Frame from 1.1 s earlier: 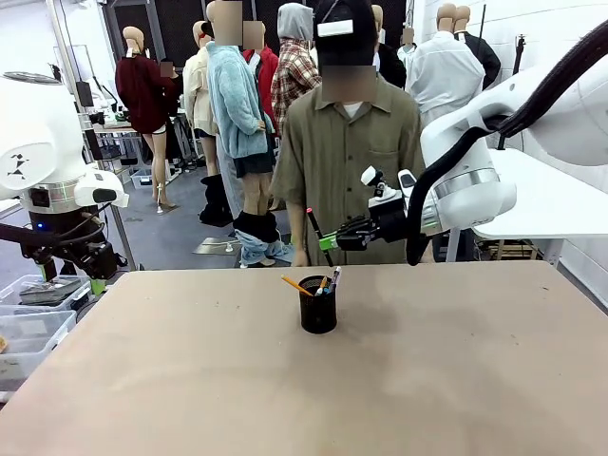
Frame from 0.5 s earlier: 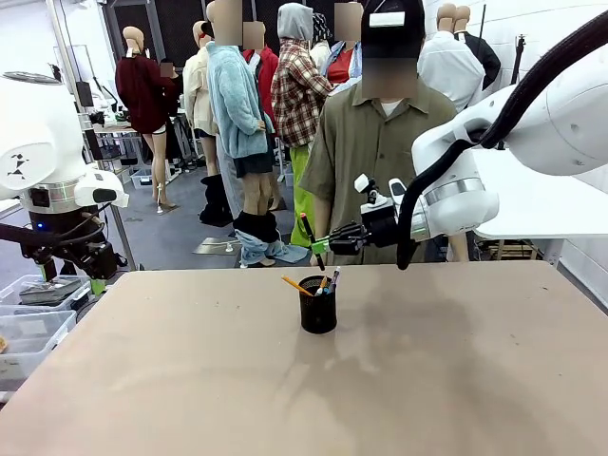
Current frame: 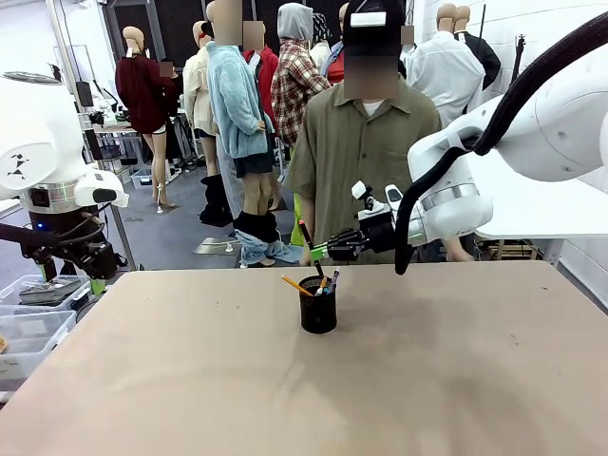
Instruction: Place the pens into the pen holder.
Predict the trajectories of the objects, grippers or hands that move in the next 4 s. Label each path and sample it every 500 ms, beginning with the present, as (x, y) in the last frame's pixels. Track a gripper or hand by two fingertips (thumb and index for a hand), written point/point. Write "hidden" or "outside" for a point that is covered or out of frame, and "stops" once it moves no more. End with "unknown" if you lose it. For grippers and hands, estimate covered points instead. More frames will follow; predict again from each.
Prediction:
black pen with red tip: (312, 249) (311, 258) (311, 263) (317, 298) stops
hand on the left: (311, 276)/(304, 288) (290, 275)/(284, 287) (284, 277)/(278, 289) (286, 278)/(280, 289) (294, 279)/(289, 290) (306, 280)/(300, 291) (316, 280)/(310, 292) (325, 280)/(319, 292) (326, 280)/(320, 292)
hand on the right: (453, 268)/(465, 277) (413, 266)/(420, 276) (435, 258)/(451, 255) (449, 252)/(466, 248) outside outside outside outside outside
robot's right gripper: (313, 253)/(312, 255) (311, 264)/(311, 265) (312, 268)/(312, 270) (315, 260)/(314, 269) (354, 233)/(353, 250) (422, 237)/(416, 257) (490, 224)/(474, 242) stops

